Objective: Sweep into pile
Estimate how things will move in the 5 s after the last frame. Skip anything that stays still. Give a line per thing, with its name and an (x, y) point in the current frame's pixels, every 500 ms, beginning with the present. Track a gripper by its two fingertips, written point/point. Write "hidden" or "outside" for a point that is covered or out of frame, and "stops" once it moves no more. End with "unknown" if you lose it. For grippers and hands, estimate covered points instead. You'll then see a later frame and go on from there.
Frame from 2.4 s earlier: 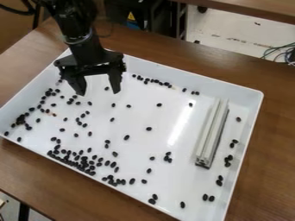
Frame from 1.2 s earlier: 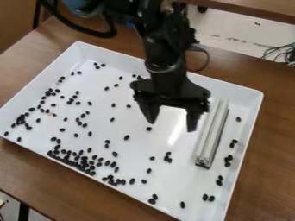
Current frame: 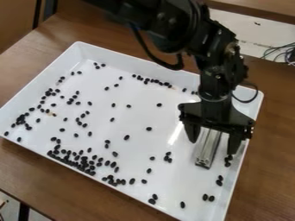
silver aluminium bar: (212, 132) (213, 132) (211, 133) (229, 136) (228, 137) (228, 134) (223, 131) (168, 106) (118, 89) (79, 96) (76, 87)
black beans: (99, 134) (99, 134) (99, 134) (99, 134) (99, 134) (99, 134) (99, 134) (97, 133) (93, 132) (89, 132) (88, 132)
black robot gripper: (193, 142)/(231, 154) (199, 142)/(225, 151) (198, 143)/(218, 151) (216, 147)/(238, 154) (215, 148)/(236, 154) (215, 145)/(236, 152) (211, 141)/(231, 148) (157, 115)/(174, 120) (106, 97)/(122, 102) (65, 105)/(83, 110) (62, 97)/(79, 102)

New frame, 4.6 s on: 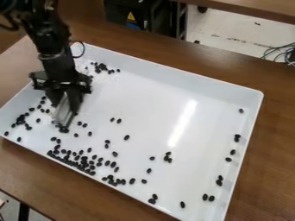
silver aluminium bar: (71, 97) (89, 88) (153, 92) (192, 133) (192, 148) (153, 130) (113, 112) (73, 95) (88, 95) (116, 98) (143, 102)
black beans: (88, 132) (88, 132) (88, 132) (88, 132) (88, 132) (86, 132) (84, 131) (82, 131) stops
black robot gripper: (56, 107)/(75, 112) (75, 98)/(92, 103) (140, 104)/(158, 108) (177, 147)/(198, 151) (176, 159)/(197, 166) (136, 139)/(156, 146) (97, 119)/(114, 127) (57, 100)/(73, 107) (72, 103)/(89, 109) (100, 112)/(118, 116) (129, 120)/(147, 124)

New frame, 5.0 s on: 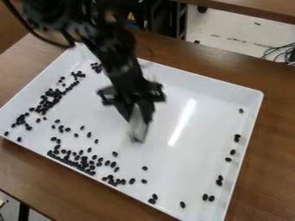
silver aluminium bar: (143, 102) (193, 142) (181, 155) (162, 159) (119, 130) (84, 119) (76, 114) (69, 109) (85, 107) (130, 125) (135, 127)
black beans: (82, 131) (82, 131) (82, 131) (81, 130) (78, 129) (76, 128) (75, 128) stops
black robot gripper: (129, 120)/(147, 124) (178, 157)/(199, 161) (163, 167)/(184, 174) (143, 169)/(164, 179) (101, 138)/(119, 147) (65, 126)/(82, 135) (57, 120)/(75, 129) (50, 115)/(68, 123) (65, 111)/(83, 121) (112, 130)/(128, 141) (117, 133)/(133, 144)

